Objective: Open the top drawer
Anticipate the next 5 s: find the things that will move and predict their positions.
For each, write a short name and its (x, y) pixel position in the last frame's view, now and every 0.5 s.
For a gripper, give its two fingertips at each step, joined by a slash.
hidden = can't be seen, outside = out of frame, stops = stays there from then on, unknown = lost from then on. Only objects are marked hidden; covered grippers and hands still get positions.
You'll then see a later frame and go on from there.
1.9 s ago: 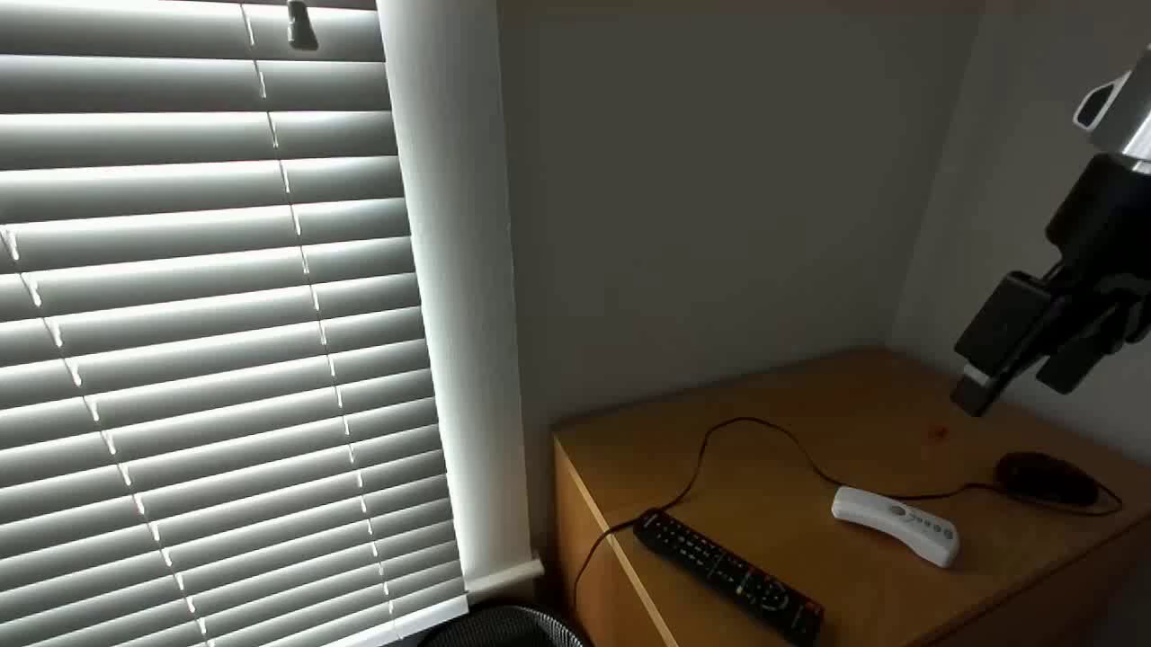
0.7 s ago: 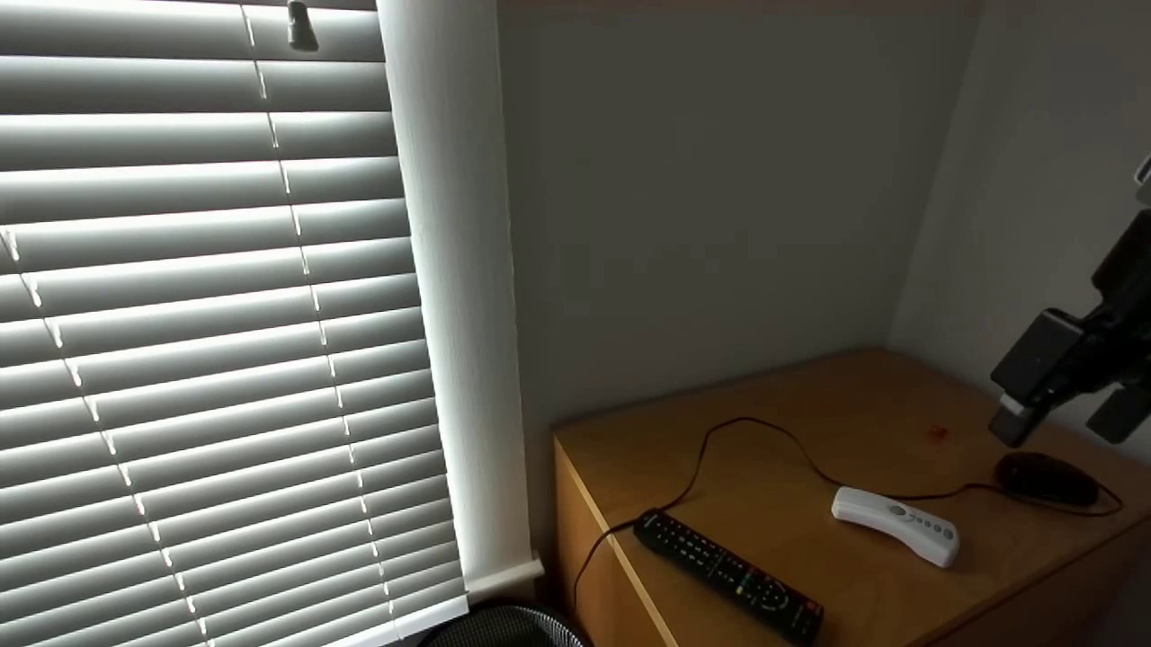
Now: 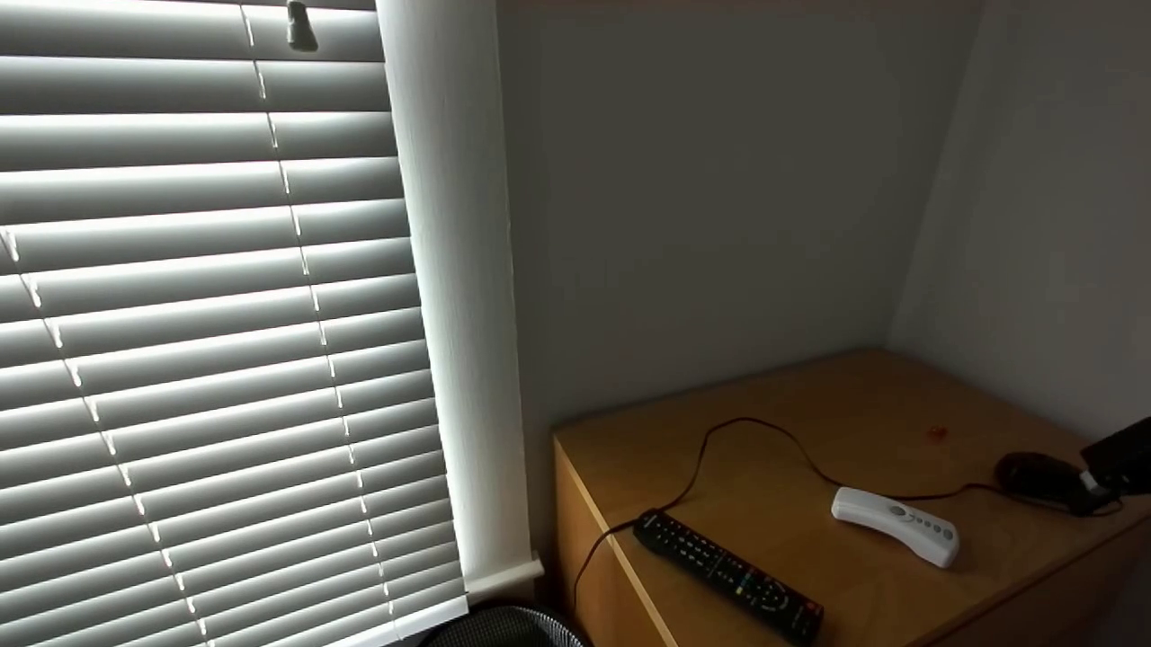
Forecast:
black robot gripper: (1075, 509)/(1149, 528) (1102, 564)/(1149, 589) (1099, 555)/(1149, 582) (1087, 584)/(1147, 607) (1076, 613)/(1143, 631) (1055, 631)/(1126, 645) (1030, 624)/(1099, 645) (1029, 619)/(1096, 645) (1038, 622)/(1099, 645) (1027, 616)/(1088, 645) (1008, 606)/(1070, 645)

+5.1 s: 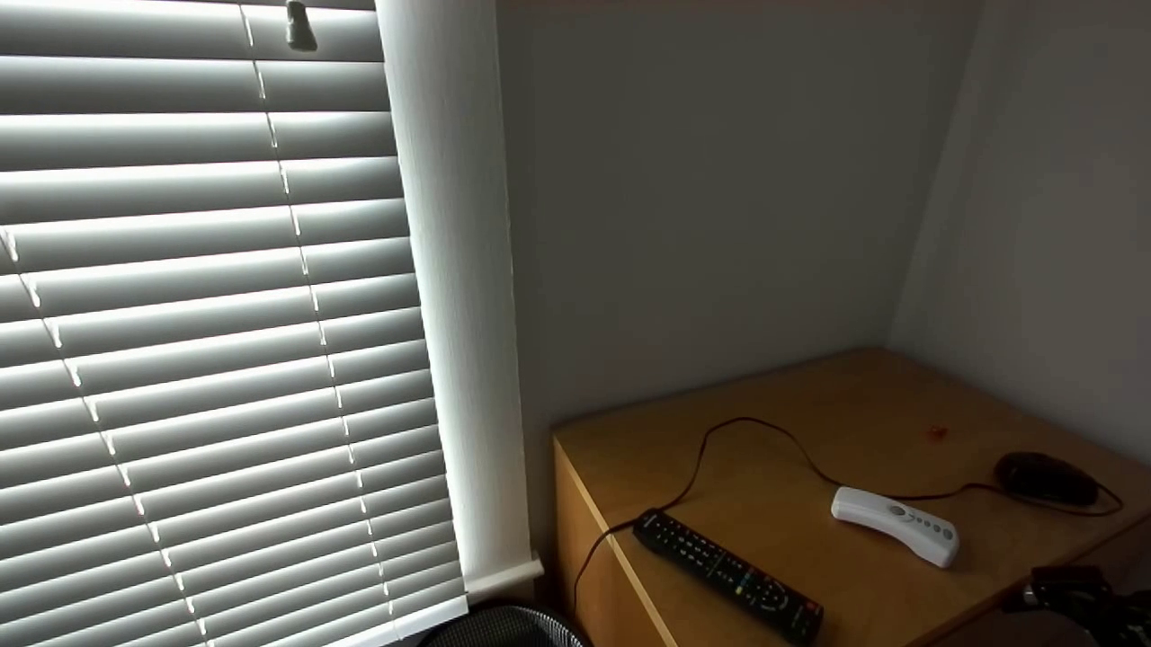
black robot gripper: (1004, 604)/(1067, 645) (1003, 602)/(1061, 645) (1002, 602)/(1054, 645) (1005, 604)/(1061, 645) (1012, 619)/(1065, 645) (1020, 634)/(1068, 645) (1019, 631)/(1063, 645) (1015, 614)/(1059, 645) (1012, 603)/(1055, 640) (1014, 602)/(1047, 626) (1016, 600)/(1040, 613)

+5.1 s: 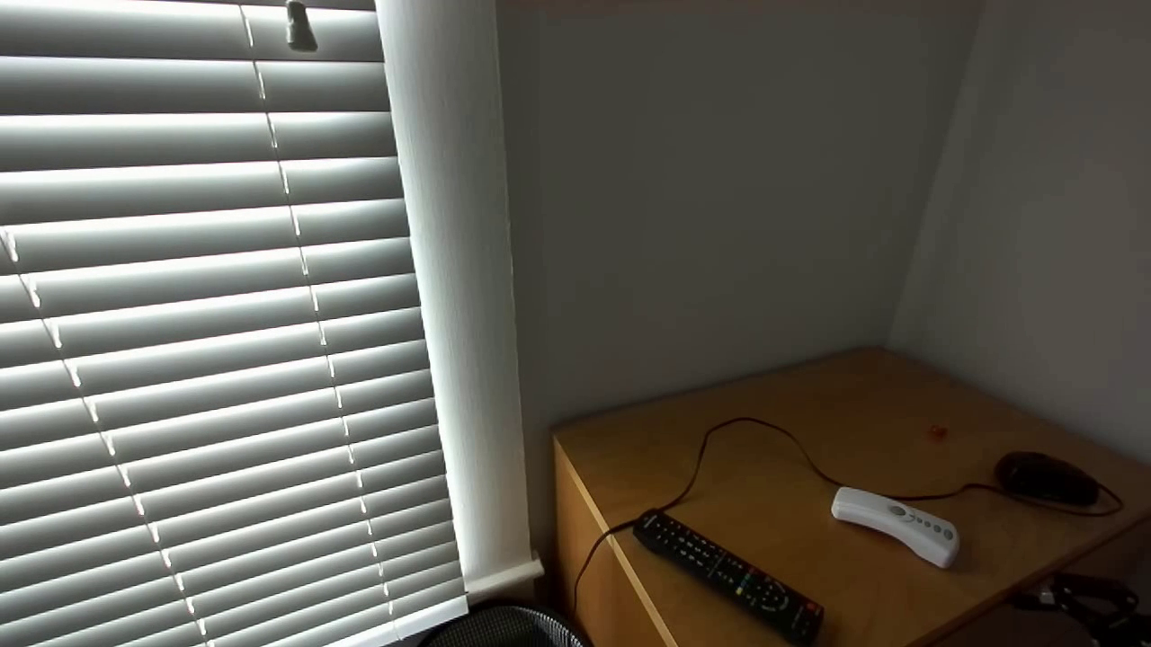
black robot gripper: (1016, 600)/(1039, 611) outside (1079, 645)/(1108, 645) (1026, 604)/(1067, 644) (1016, 592)/(1048, 626) (1014, 595)/(1031, 605) (1014, 595)/(1027, 602) (1016, 594)/(1028, 601) (1030, 602)/(1043, 609) (1059, 622)/(1072, 629) outside

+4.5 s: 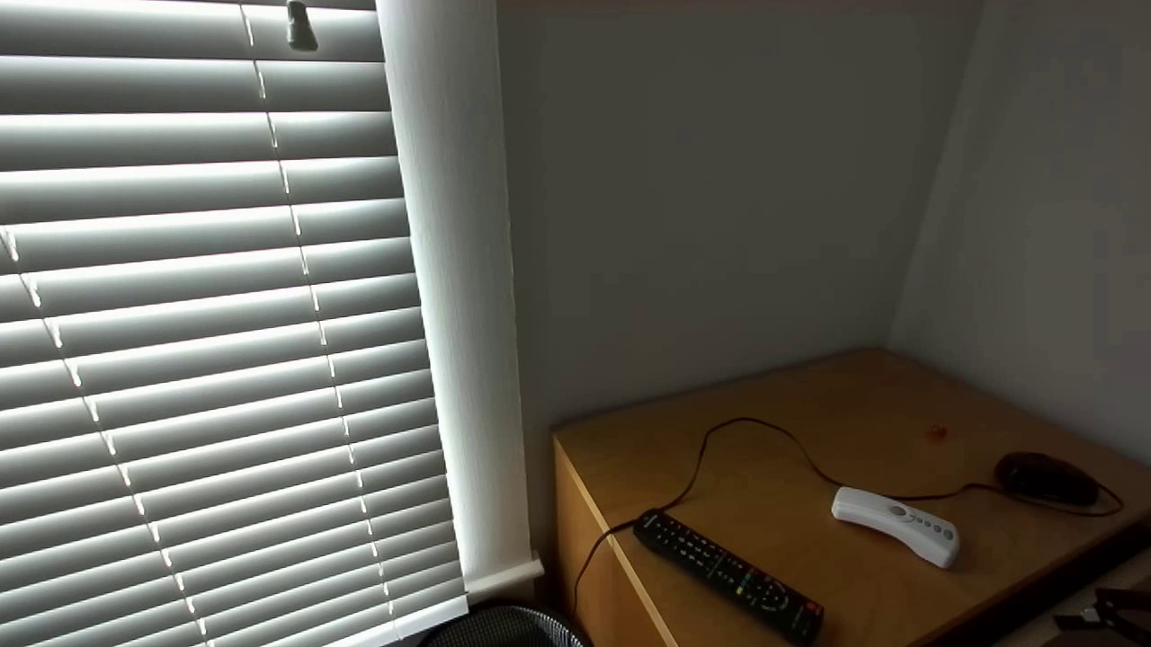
black robot gripper: (1059, 622)/(1072, 629) outside outside outside outside outside (1097, 636)/(1129, 645) outside outside outside outside

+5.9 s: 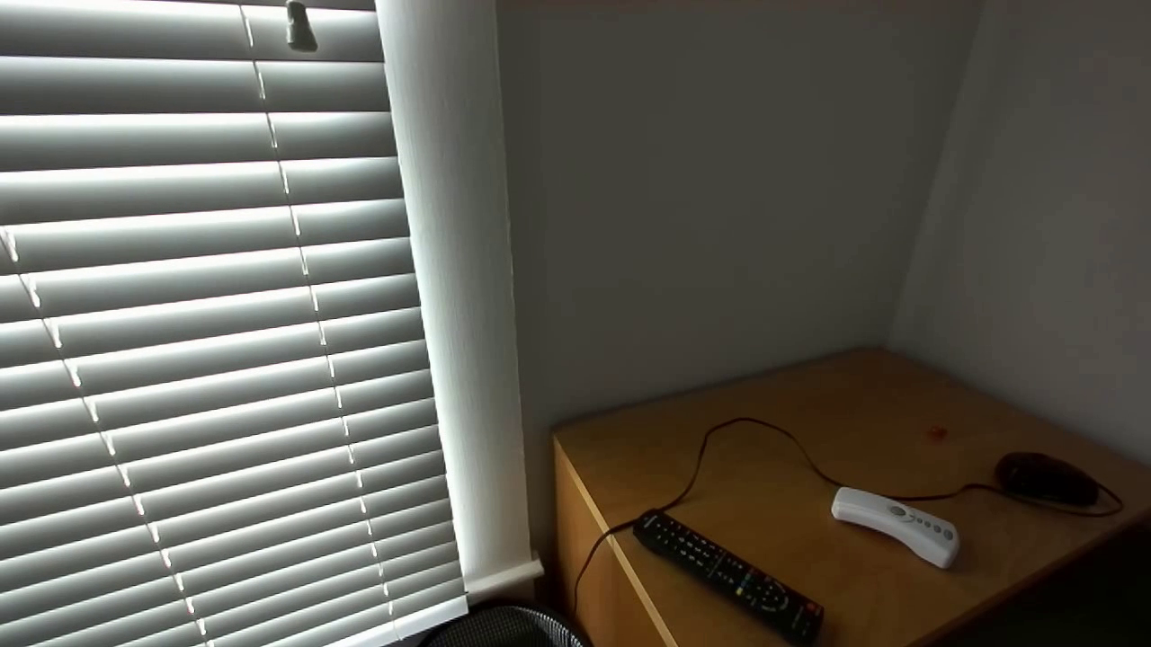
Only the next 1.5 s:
black robot gripper: outside outside (1104, 485)/(1149, 514) (1117, 406)/(1149, 426)

